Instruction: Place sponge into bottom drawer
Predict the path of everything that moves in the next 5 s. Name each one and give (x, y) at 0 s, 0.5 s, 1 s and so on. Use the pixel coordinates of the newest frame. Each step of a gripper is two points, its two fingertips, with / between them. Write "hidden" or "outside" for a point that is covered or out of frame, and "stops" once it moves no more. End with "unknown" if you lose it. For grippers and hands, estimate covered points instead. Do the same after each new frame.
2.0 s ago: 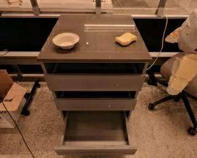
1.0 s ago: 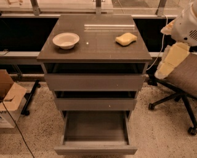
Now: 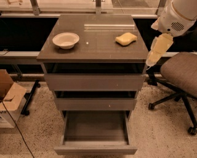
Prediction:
yellow sponge: (126, 39) (126, 39) (126, 39) (126, 39) (126, 39) (126, 39) (126, 39) (126, 39) (124, 41) (123, 43) (127, 40)
robot gripper: (149, 64)/(152, 27) (136, 61)/(144, 29) (127, 58)/(138, 31) (126, 54)/(138, 30) (125, 50)/(137, 29) (121, 48)/(133, 28) (117, 48)/(129, 30) (115, 48)/(127, 32) (117, 47)/(123, 36) (121, 44)/(121, 38) (125, 41)/(125, 36)

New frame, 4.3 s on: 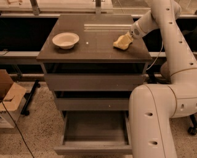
yellow sponge: (122, 44) (126, 41) (130, 38) (132, 38) (133, 43) (134, 48) (128, 56) (122, 70) (117, 86) (113, 100) (111, 105)
robot gripper: (119, 45)/(120, 39) (123, 42)/(124, 37) (127, 39)/(127, 34) (130, 39)/(130, 34) (131, 43)/(131, 38) (130, 48)/(131, 42) (125, 56)/(125, 51) (119, 70)/(119, 64) (114, 85)/(115, 81) (111, 100)/(111, 96) (109, 104)/(109, 101)

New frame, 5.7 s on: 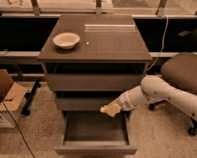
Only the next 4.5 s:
yellow sponge: (109, 111) (108, 115) (110, 120) (108, 121) (108, 123) (108, 125) (108, 127) (109, 129) (110, 130) (110, 131)
robot gripper: (106, 111)/(106, 107) (106, 115)/(107, 111) (108, 120)/(108, 117) (106, 121)/(106, 118) (106, 123)/(106, 120) (106, 125)/(106, 122) (106, 127)/(106, 124) (108, 128)/(108, 126) (108, 130)/(109, 127) (108, 131)/(109, 128)

